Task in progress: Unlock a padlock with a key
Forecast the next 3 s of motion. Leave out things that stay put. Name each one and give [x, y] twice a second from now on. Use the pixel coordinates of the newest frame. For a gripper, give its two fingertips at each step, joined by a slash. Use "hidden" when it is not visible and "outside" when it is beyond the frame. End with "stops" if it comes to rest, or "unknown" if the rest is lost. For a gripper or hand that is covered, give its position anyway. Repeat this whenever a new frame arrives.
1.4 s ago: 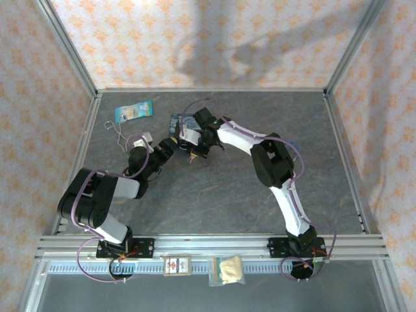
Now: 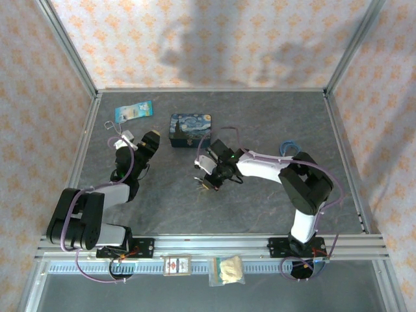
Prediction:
small black padlock with key: [202, 183] [200, 187] [199, 190] stops
robot's left gripper: [154, 138]/[159, 131] [149, 138]/[155, 130] [129, 130]/[142, 121] [117, 137]/[135, 128] [113, 139]/[131, 131] [118, 150]/[137, 146] [116, 143]/[139, 138]
robot's right gripper: [203, 185]/[204, 183] [202, 175]/[207, 167] [252, 137]/[264, 134] [277, 141]/[290, 141] [280, 144]/[303, 146] stops

